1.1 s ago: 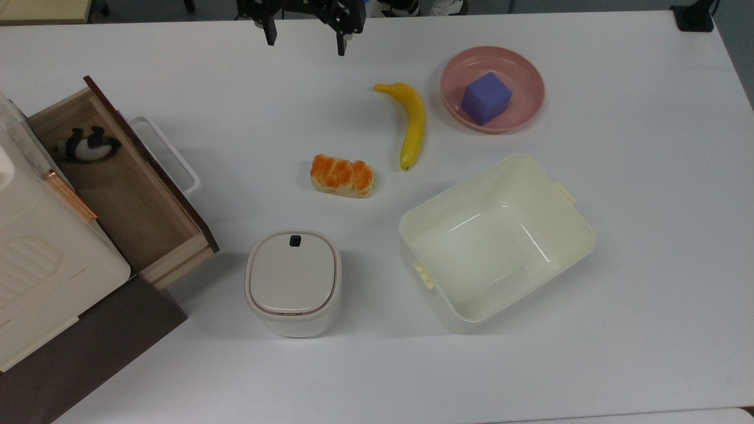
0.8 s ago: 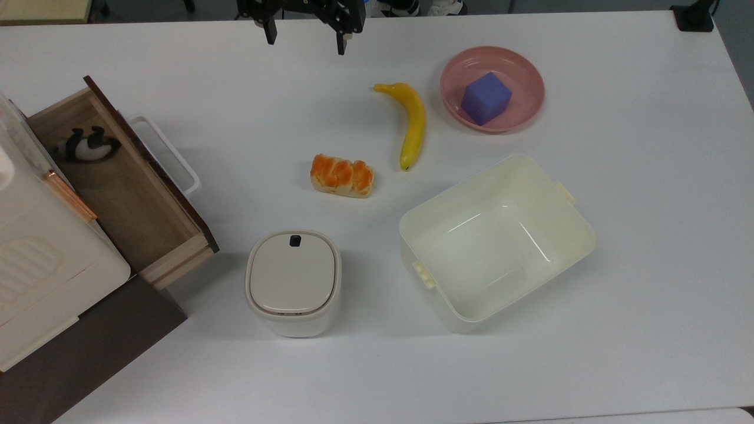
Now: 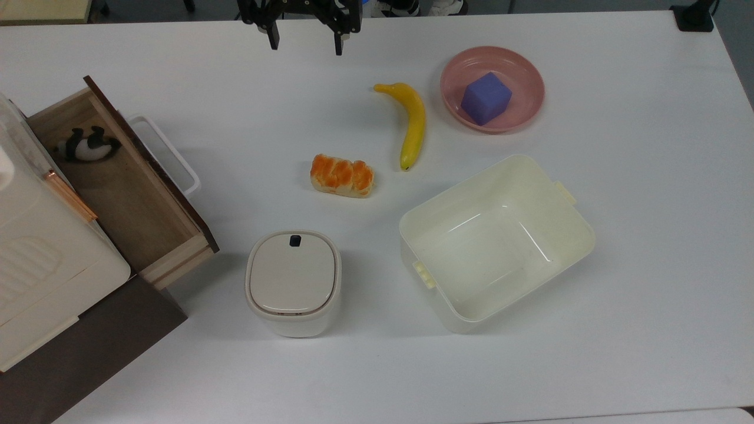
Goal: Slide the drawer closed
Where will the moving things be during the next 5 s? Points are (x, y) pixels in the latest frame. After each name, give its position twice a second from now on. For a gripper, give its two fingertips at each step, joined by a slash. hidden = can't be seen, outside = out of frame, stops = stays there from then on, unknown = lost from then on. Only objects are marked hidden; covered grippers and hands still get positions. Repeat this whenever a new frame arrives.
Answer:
wooden drawer with white handle: (115, 186) (115, 186) (115, 186) (115, 186) (115, 186) (111, 189) (78, 208) (55, 221) stops
gripper: (279, 45)/(338, 50) (308, 53)/(311, 53) (305, 55)/(305, 55) (268, 100)/(268, 101) (223, 139)/(223, 140) (178, 152)/(179, 152) (145, 169)/(146, 169) (114, 187)/(114, 188) (115, 189)/(115, 189) (182, 189)/(182, 190) (252, 142)/(253, 142)

